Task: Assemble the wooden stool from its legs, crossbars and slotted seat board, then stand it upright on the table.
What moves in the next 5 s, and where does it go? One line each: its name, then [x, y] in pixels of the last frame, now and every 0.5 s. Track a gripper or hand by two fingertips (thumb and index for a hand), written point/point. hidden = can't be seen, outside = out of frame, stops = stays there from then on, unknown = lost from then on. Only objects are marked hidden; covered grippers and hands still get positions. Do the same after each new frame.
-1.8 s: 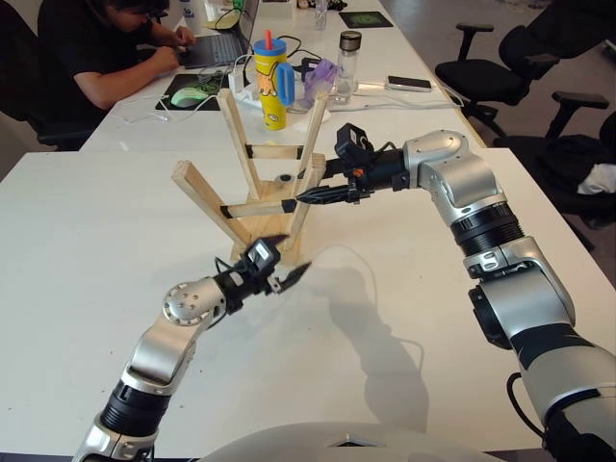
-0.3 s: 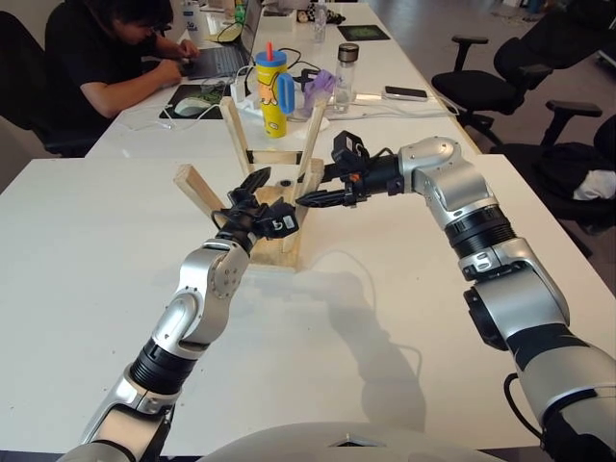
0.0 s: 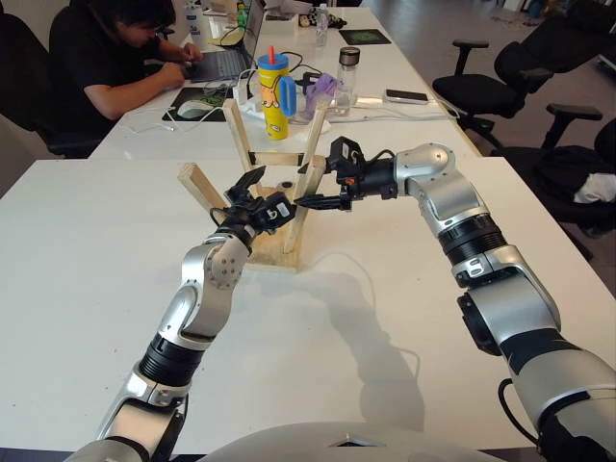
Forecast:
wooden stool: [269, 194] [269, 193] [267, 189] [267, 189] [267, 189] [271, 190] [275, 192] [273, 194] [272, 190] [270, 184] [269, 181]
left gripper: [266, 166]/[275, 196] [258, 167]/[283, 194] [232, 207]/[269, 230] [249, 234]/[269, 241] [260, 242]/[267, 244] [262, 240]/[268, 242] [262, 241]/[268, 243] [262, 242]/[267, 244] [265, 242]/[271, 244] [244, 243]/[250, 243] [187, 224]/[192, 222]
right gripper: [294, 201]/[298, 170] [327, 210]/[334, 187] [368, 175]/[381, 164] [362, 126]/[370, 119] [326, 32]/[332, 27] outside outside [302, 180]/[305, 175] [313, 242]/[315, 238] [318, 224]/[320, 220] [364, 214]/[368, 211]
hand on the left: [182, 67]/[186, 76] [145, 44]/[154, 41] [136, 29]/[143, 24] [136, 29]/[143, 24] [135, 31]/[144, 26] [136, 32]/[144, 27] [140, 36]/[149, 32] [143, 42]/[152, 37] [144, 39]/[152, 35] [143, 37]/[152, 33] [140, 33]/[148, 31]
hand on the right: [186, 53]/[194, 61] [189, 53]/[196, 61] [183, 39]/[192, 46] [183, 39]/[192, 46] [183, 40]/[191, 47] [183, 41]/[191, 48] [186, 45]/[194, 52] [186, 49]/[194, 55] [186, 46]/[195, 53] [187, 43]/[195, 50] [185, 39]/[193, 46]

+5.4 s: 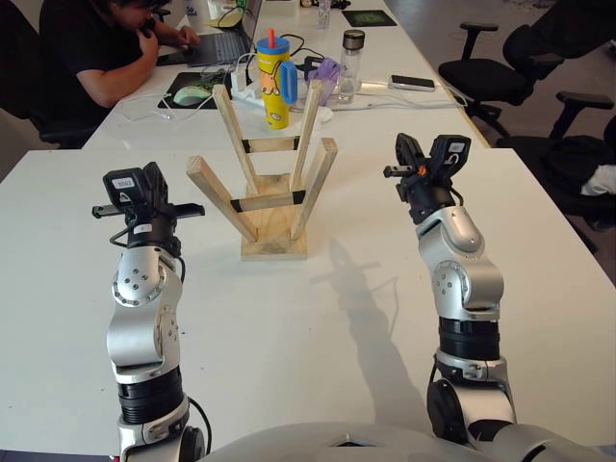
wooden stool: [269, 181] [270, 179] [268, 175] [266, 176] [265, 179] [267, 210] [317, 224] stops
left gripper: [148, 164]/[154, 162] [188, 194]/[193, 193] [196, 191]/[202, 191] [195, 219]/[201, 219] [193, 256]/[199, 257] [214, 254]/[219, 256] [230, 237]/[235, 238] [226, 258]/[231, 259] [222, 279]/[228, 280] [234, 285]/[240, 287] [244, 278]/[249, 281]
right gripper: [398, 136]/[402, 133] [349, 201]/[353, 198] [321, 177]/[326, 174] [313, 155]/[317, 151] [308, 138]/[312, 134] [256, 214]/[258, 210] [269, 242]/[272, 237] [326, 260]/[330, 256] [383, 279]/[387, 275] [392, 274]/[396, 272] [377, 267]/[381, 265]

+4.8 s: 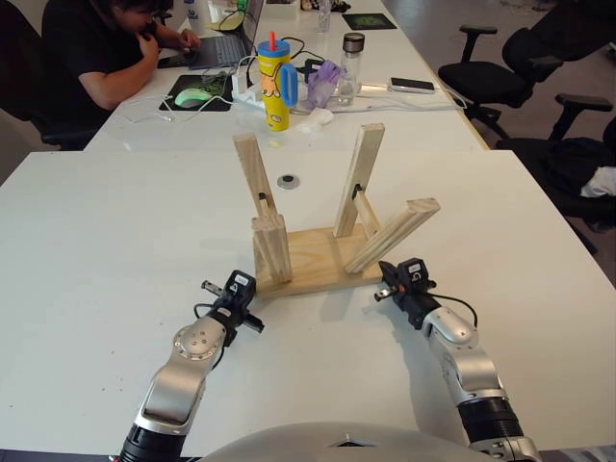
wooden stool: [319, 223] [319, 222] [316, 221] [302, 225] [295, 234] [295, 234] [293, 239] [293, 248] [287, 218] [283, 188] [282, 177]
left gripper: [248, 283]/[253, 285] [239, 271]/[242, 275] [230, 256]/[232, 260] [217, 270]/[220, 277] [200, 297]/[206, 317] [215, 265]/[221, 299] [219, 267]/[232, 295] [213, 267]/[225, 291] [200, 218]/[208, 218] [207, 197]/[212, 186] [225, 217]/[229, 213]
right gripper: [378, 263]/[382, 261] [376, 275]/[378, 271] [375, 277]/[377, 273] [379, 276]/[382, 271] [375, 300]/[381, 285] [365, 286]/[373, 258] [356, 287]/[365, 263] [374, 274]/[382, 251] [376, 198]/[380, 200] [354, 177]/[357, 191] [332, 215]/[335, 221]

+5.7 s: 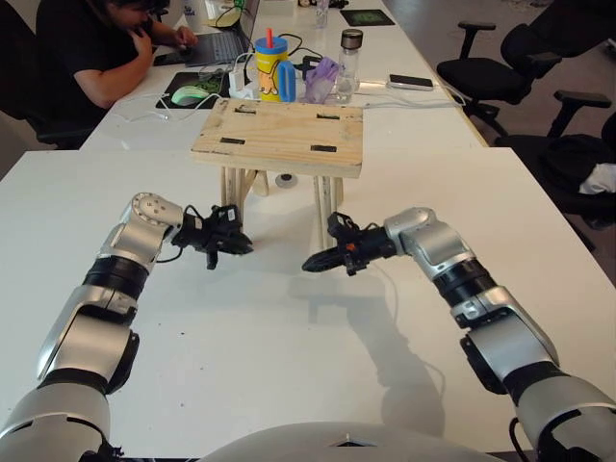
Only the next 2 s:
wooden stool: [281, 162] [287, 148] [293, 135] [298, 124] [297, 124]
left gripper: [251, 244]/[253, 250] [268, 209]/[271, 215] [286, 174]/[289, 179] [302, 138]/[306, 141] [316, 93]/[320, 97]
right gripper: [301, 269]/[304, 264] [332, 230]/[335, 226] [362, 191]/[366, 189] [388, 160]/[393, 160] [401, 164]/[406, 163]
hand on the left: [131, 33]/[141, 28] [149, 35]/[157, 34] [167, 38]/[174, 41] [180, 45]/[185, 51] [168, 70]/[178, 74]

